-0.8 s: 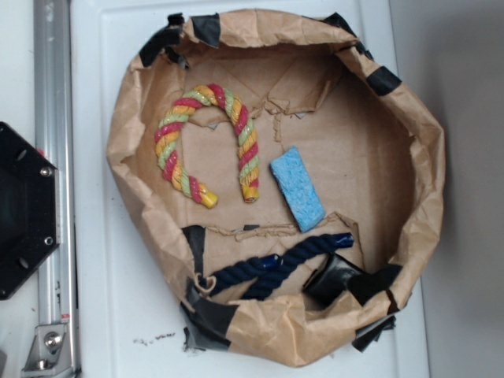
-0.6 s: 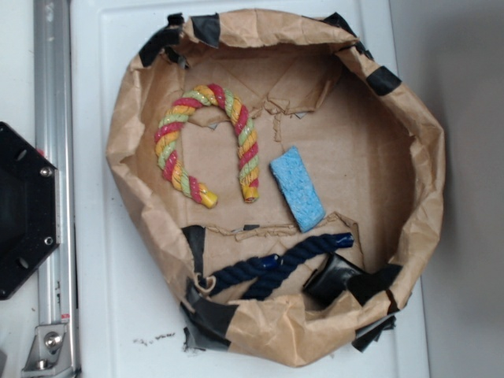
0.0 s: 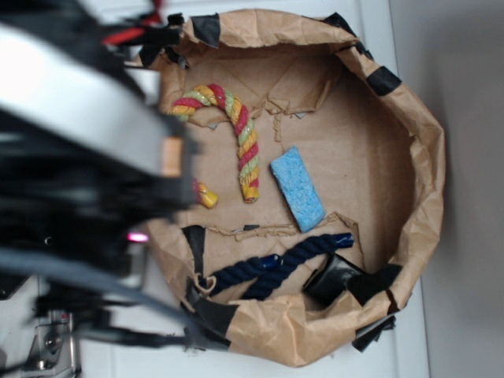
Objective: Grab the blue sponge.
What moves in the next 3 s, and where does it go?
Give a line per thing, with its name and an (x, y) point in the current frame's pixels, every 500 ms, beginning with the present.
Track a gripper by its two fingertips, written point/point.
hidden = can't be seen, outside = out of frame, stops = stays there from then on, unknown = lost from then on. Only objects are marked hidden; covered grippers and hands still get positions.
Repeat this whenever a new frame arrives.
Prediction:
blue sponge: (298, 189) (298, 189) (298, 189) hidden hidden hidden (287, 58)
black robot gripper: (83, 224)/(134, 201) (229, 222)/(284, 201) (261, 194)/(315, 175) (274, 194)/(314, 180) (275, 194)/(307, 182) (271, 114)/(305, 101) (269, 66)/(304, 52)

